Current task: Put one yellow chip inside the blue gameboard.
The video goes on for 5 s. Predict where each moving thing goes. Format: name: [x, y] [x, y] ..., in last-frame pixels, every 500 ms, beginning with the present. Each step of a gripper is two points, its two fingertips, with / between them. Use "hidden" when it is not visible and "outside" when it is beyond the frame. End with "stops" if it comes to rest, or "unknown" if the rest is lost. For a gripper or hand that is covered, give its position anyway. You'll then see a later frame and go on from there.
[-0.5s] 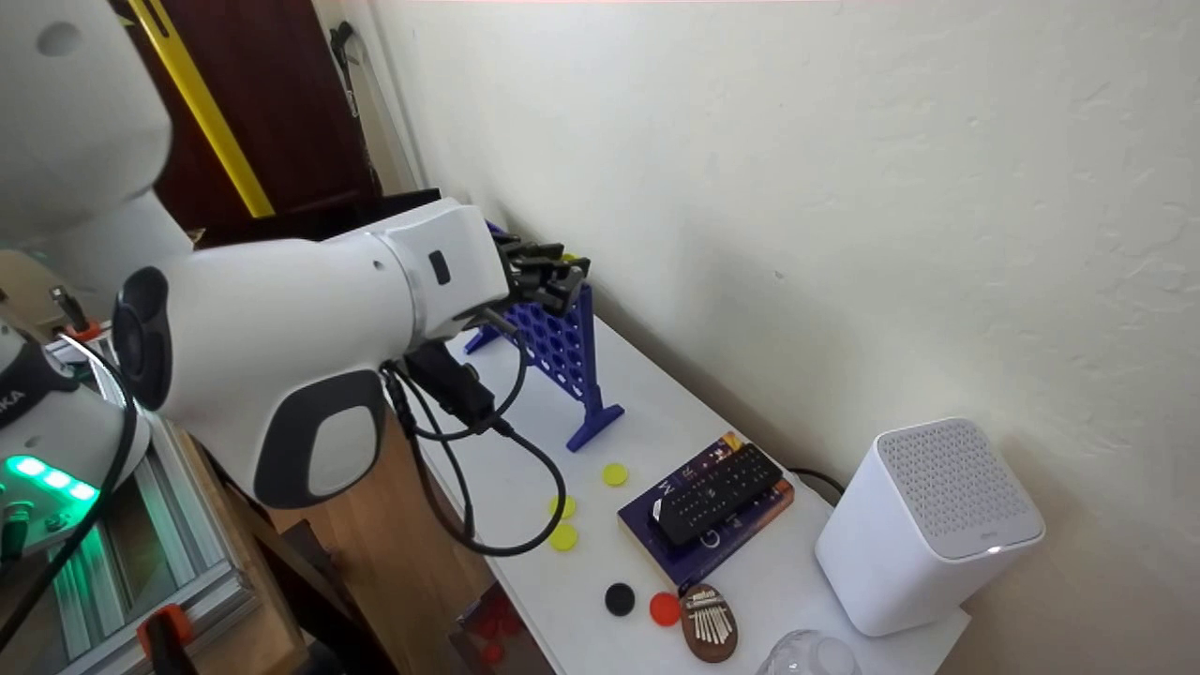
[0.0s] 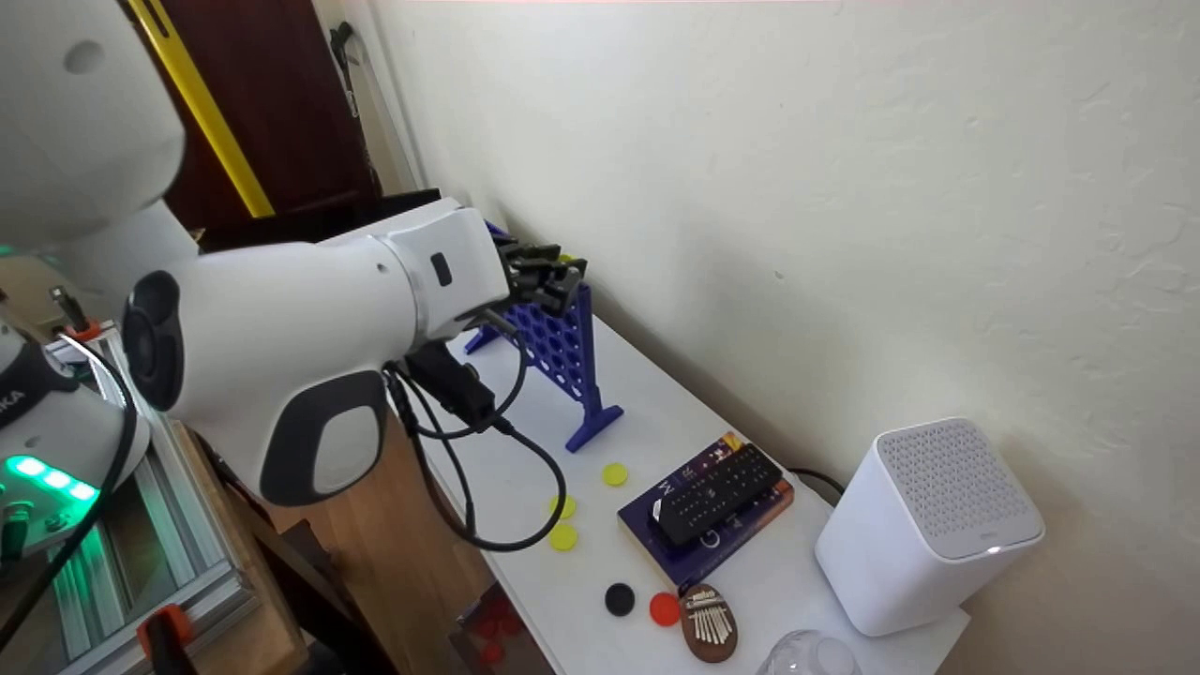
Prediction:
yellow chip: [566, 263] [567, 264] [568, 266] [571, 268] [572, 269] [577, 361] [579, 393] stops
gripper: [577, 269]/[554, 256] [576, 270]/[554, 258] [579, 273]/[556, 261] [583, 274]/[561, 264] [582, 278]/[560, 268] [582, 280]/[545, 262] [579, 273]/[520, 243] [561, 242]/[499, 210] [535, 251]/[475, 214] [515, 266]/[456, 229] [494, 294]/[437, 251]

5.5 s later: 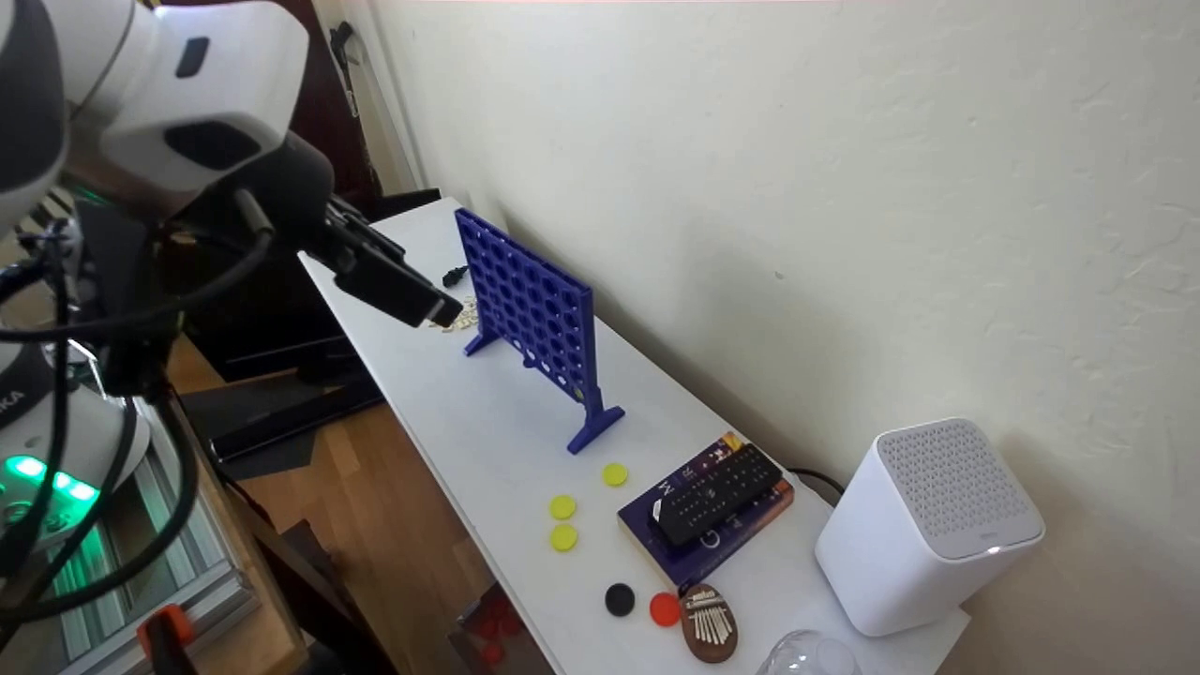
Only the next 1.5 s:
gripper: [448, 315]/[396, 263] [408, 338]/[359, 281] [438, 332]/[384, 286] [426, 323]/[372, 281]

